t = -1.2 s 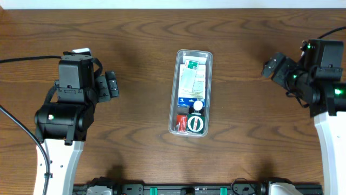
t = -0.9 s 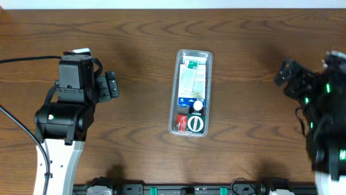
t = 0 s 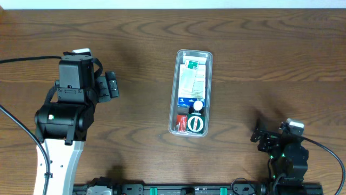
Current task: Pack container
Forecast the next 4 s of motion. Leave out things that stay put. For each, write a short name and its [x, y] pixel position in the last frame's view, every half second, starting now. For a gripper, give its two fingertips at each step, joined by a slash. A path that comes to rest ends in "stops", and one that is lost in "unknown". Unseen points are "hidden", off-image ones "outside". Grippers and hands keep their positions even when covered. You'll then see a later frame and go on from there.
robot's left gripper: [74, 80]/[108, 76] [74, 80]/[108, 76] [74, 80]/[108, 76] [59, 95]/[95, 89] [75, 121]/[106, 116] [91, 128]/[118, 124] stops

